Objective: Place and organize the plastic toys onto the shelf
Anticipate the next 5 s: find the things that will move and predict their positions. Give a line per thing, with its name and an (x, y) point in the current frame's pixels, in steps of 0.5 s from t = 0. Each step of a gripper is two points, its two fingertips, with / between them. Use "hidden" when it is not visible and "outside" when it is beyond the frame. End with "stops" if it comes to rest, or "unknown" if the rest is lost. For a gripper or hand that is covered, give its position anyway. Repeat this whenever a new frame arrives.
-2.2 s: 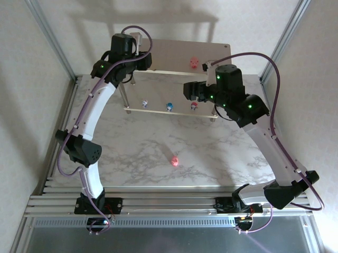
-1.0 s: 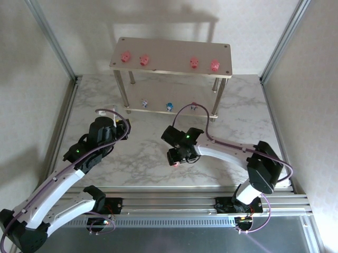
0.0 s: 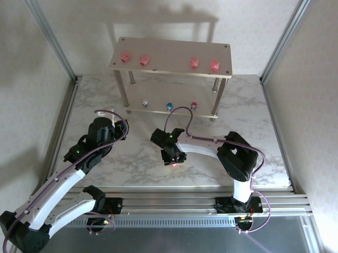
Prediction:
robot's left gripper: (115, 121)/(124, 120) (115, 121)/(124, 120) (116, 112)/(125, 111) (119, 100)/(129, 99) (117, 99)/(126, 98) (116, 99)/(126, 98) (115, 98)/(125, 98) stops
robot's right gripper: (169, 163)/(176, 161) (173, 159)/(174, 159) (167, 123)/(167, 123) (172, 74)/(173, 74) (172, 62)/(172, 62) (170, 62)/(170, 62) (171, 62)/(172, 62) (172, 63)/(172, 63) (170, 64)/(171, 64) (166, 64)/(172, 63) (161, 64)/(170, 61)

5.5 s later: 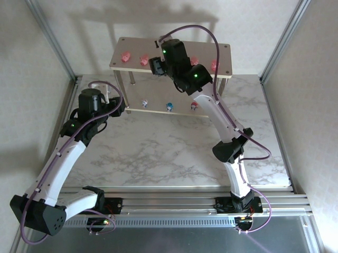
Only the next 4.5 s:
robot's left gripper: (112, 100)/(121, 99) (101, 104)/(115, 101) (90, 115)/(108, 108) (80, 130)/(97, 120) (86, 127)/(105, 121) (90, 123)/(108, 119) stops
robot's right gripper: (155, 61)/(168, 57) (193, 50)/(214, 48) (244, 118)/(267, 126) (244, 132)/(263, 143) (242, 132)/(259, 142) (235, 132)/(253, 140) (224, 124)/(242, 128) (224, 122)/(241, 125) stops

